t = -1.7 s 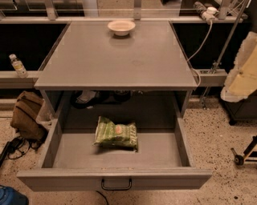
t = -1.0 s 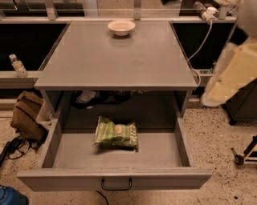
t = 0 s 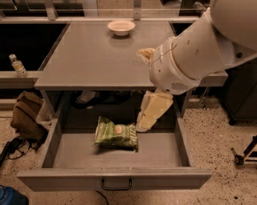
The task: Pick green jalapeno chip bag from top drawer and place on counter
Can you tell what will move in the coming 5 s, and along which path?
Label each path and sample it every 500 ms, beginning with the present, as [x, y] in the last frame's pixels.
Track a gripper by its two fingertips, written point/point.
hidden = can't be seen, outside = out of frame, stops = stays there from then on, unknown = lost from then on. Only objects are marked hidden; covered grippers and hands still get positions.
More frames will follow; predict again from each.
green jalapeno chip bag: [116, 135] [116, 135] [116, 135] [116, 135] [116, 135] [116, 135] [116, 135] [116, 134] [116, 133] [118, 133] [120, 121]
robot gripper: [139, 129]/[139, 53] [123, 142]/[124, 73] [102, 154]/[106, 95] [99, 152]/[103, 98] [102, 150]/[108, 101] [109, 150]/[115, 105] [114, 152]/[121, 110] [111, 146]/[116, 118] [110, 142]/[115, 121] [111, 140]/[116, 122] [112, 129]/[118, 110]

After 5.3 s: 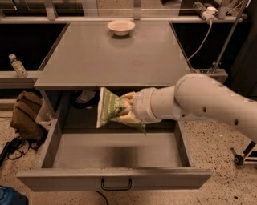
green jalapeno chip bag: [121, 110] [120, 108] [120, 105] [121, 79] [122, 43] [121, 43] [121, 40] [121, 50] [123, 62] stops
robot gripper: [112, 119]/[119, 99] [111, 117]/[118, 95] [110, 115]/[118, 93] [112, 88]/[118, 65] [114, 54]/[120, 28] [114, 52]/[119, 28] [115, 49]/[119, 27] [115, 57]/[120, 37] [117, 68]/[122, 50] stops

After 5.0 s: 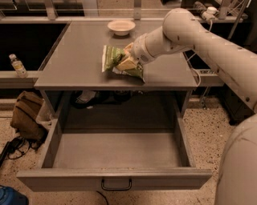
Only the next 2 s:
robot gripper: [117, 68]/[122, 50] [117, 69]/[122, 49] [115, 74]/[122, 47] [121, 75]/[132, 39] [127, 76]/[142, 31]

